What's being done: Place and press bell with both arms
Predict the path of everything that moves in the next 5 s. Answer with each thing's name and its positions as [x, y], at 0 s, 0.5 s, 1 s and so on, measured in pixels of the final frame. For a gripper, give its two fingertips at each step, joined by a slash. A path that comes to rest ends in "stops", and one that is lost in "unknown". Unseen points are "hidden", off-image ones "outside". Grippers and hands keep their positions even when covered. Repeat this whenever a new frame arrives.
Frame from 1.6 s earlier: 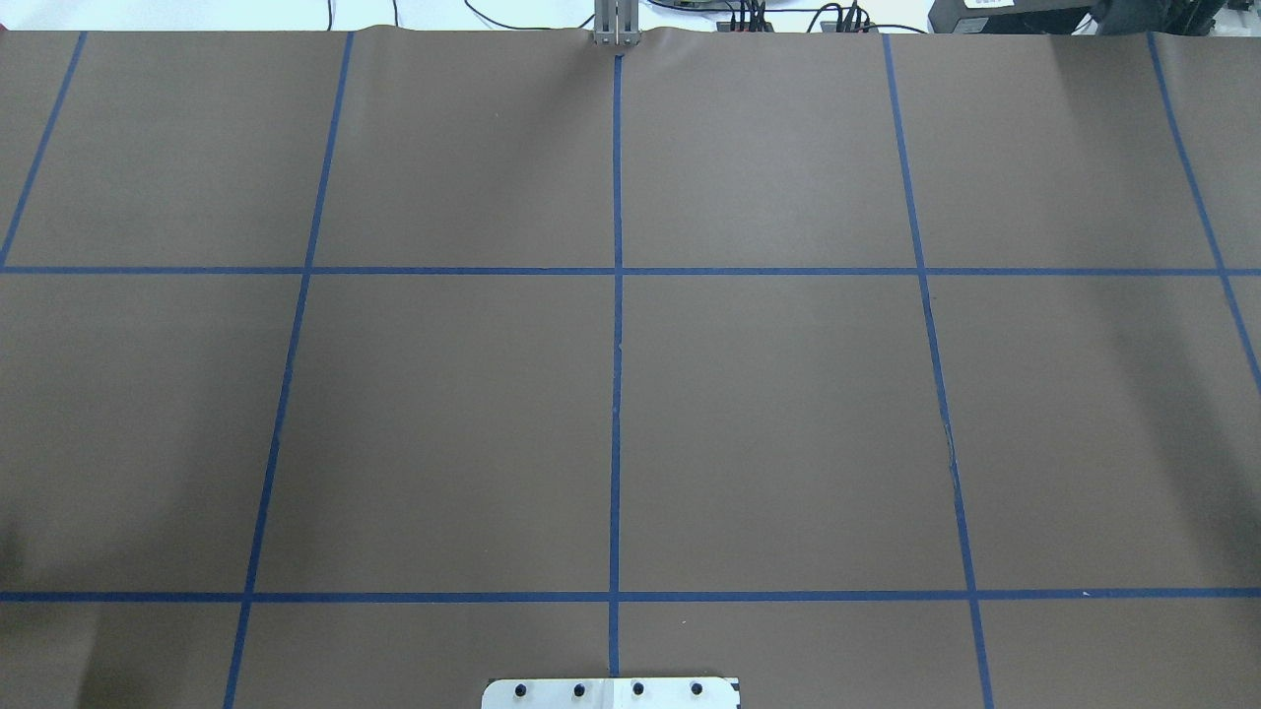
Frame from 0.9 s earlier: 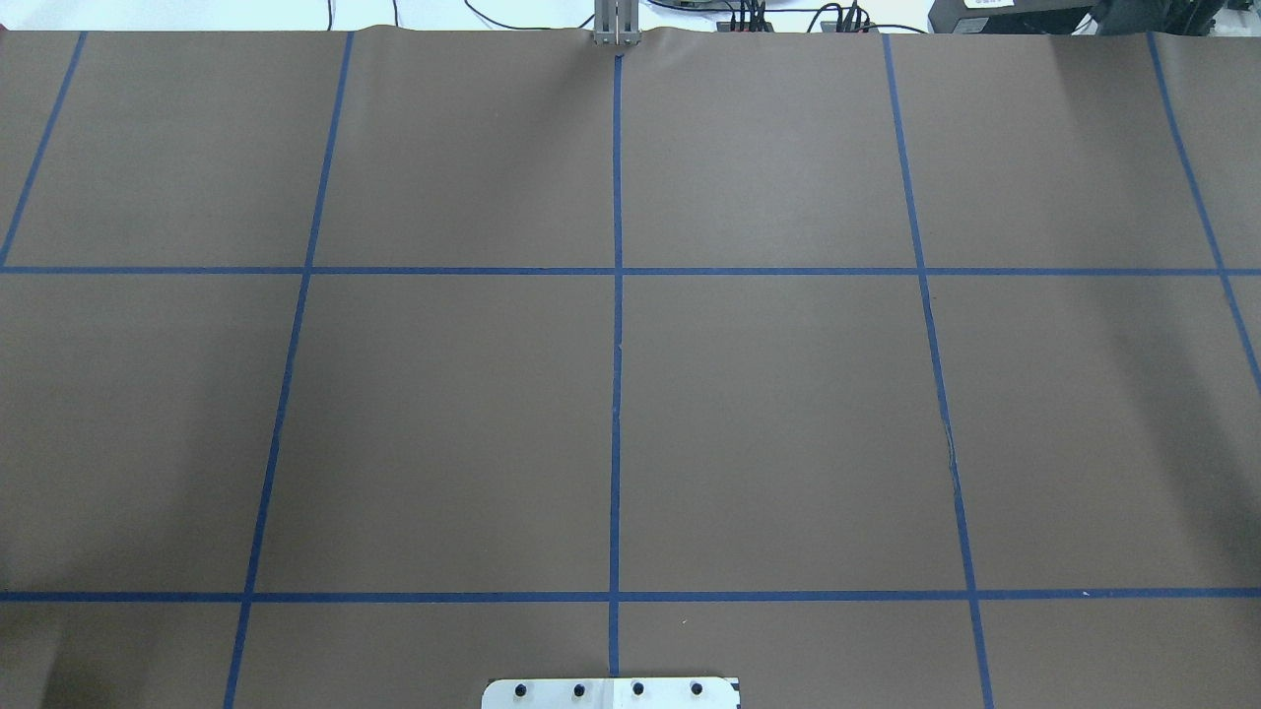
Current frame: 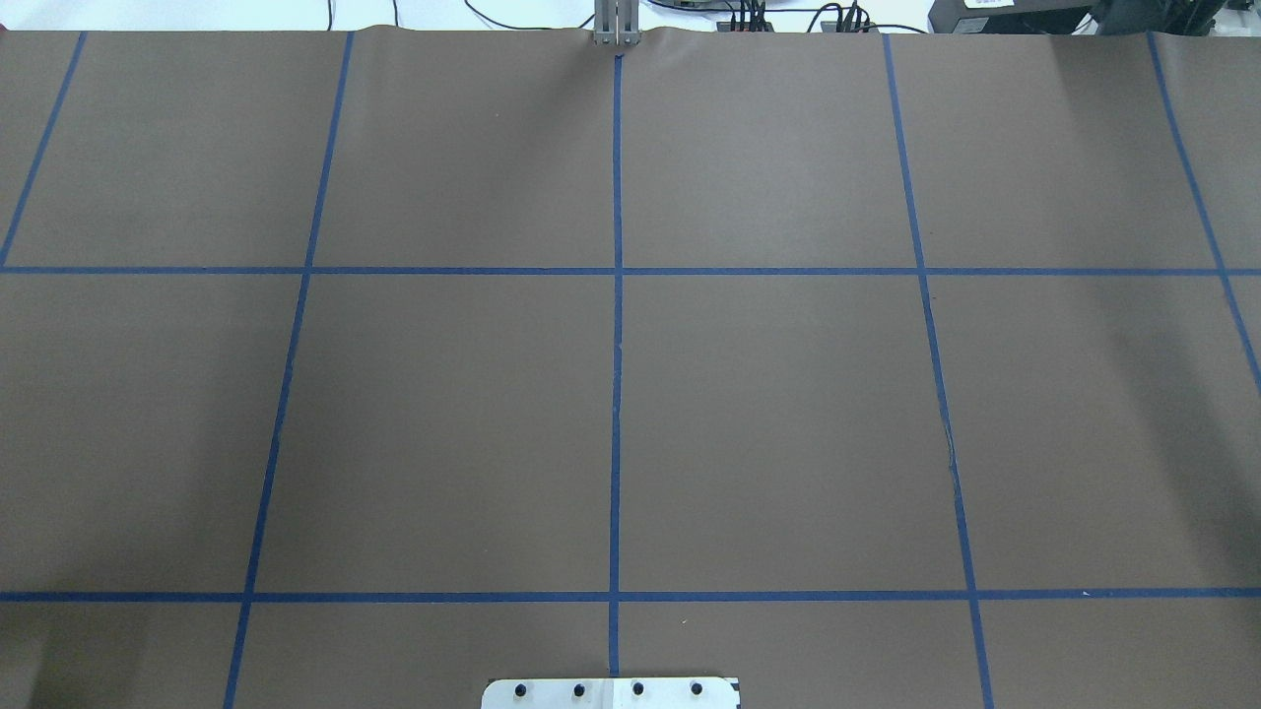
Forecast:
robot's left gripper: outside outside outside outside [12, 170]/[84, 158] [197, 100]/[259, 97] [347, 117]/[402, 123] [501, 155]/[548, 164] [589, 205]/[634, 214] [601, 221]/[646, 230] [603, 238]/[647, 247]

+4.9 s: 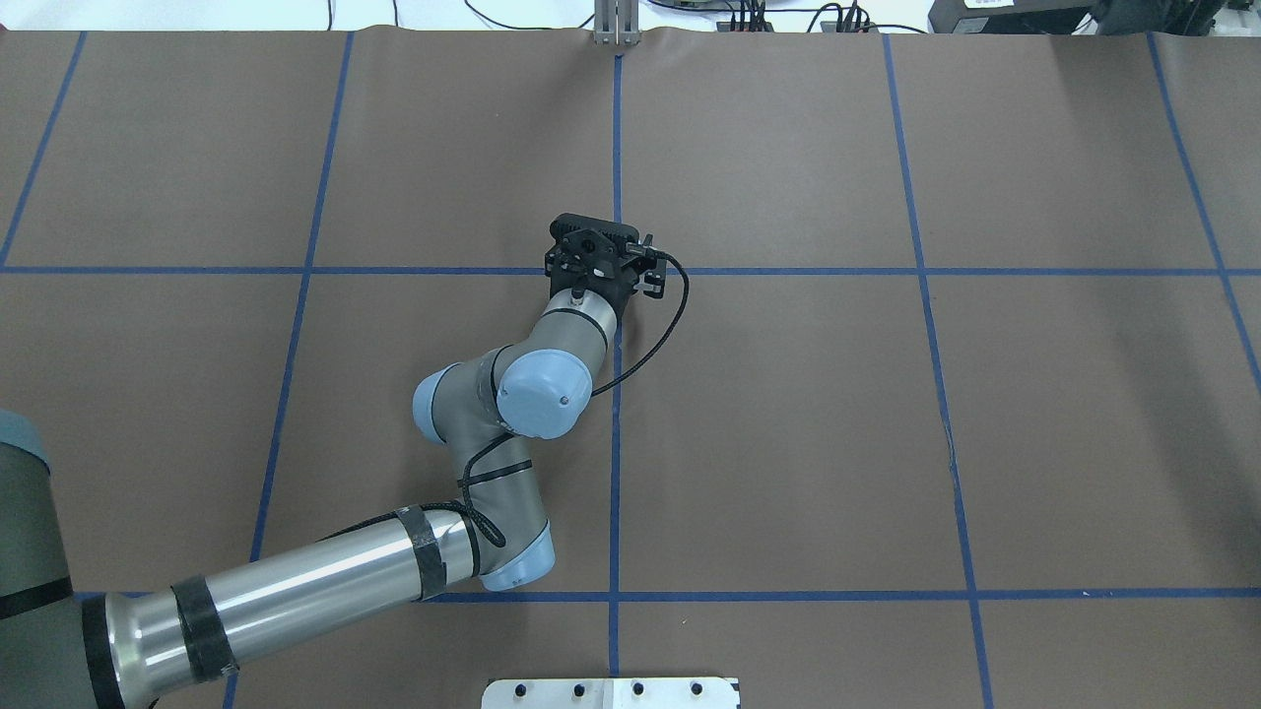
robot's left gripper: [604, 233]/[648, 243] [604, 245]/[647, 255] [598, 247]/[659, 261] [622, 222]/[688, 242] [574, 146]/[640, 172] [454, 107]/[517, 135] [409, 101]/[472, 129] [345, 100]/[407, 127] [201, 104]/[262, 133] [24, 106]/[86, 140] outside
robot's right gripper: outside outside outside outside outside [1210, 159]/outside [999, 122]/[1048, 119] [831, 133]/[831, 133] [715, 173]/[715, 173] [646, 203]/[646, 203] [616, 223]/[616, 223]

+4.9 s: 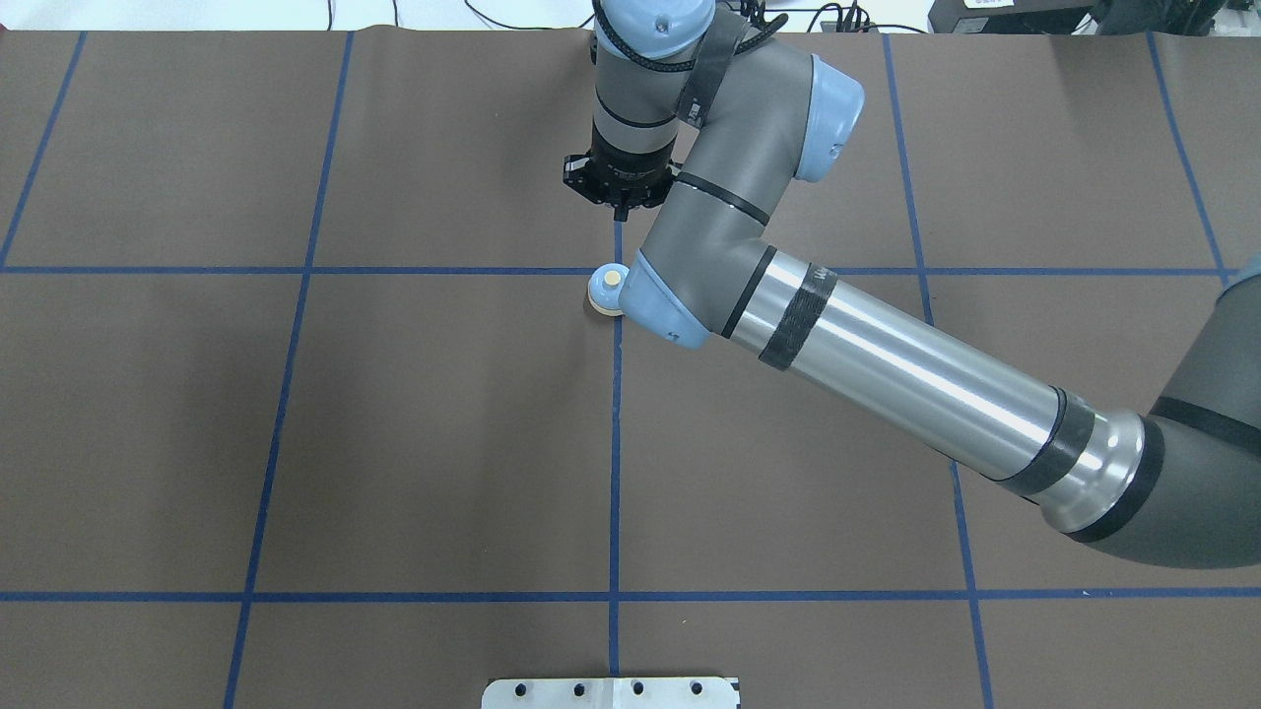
robot's right gripper: [622, 216]/[622, 216] [610, 244]/[610, 244] [613, 257]/[613, 257] [610, 268]/[610, 268] [610, 276]/[610, 276] [612, 277]/[612, 277] [610, 243]/[610, 243] [756, 206]/[776, 207] [950, 196]/[1027, 188] [1174, 242]/[1249, 224] outside

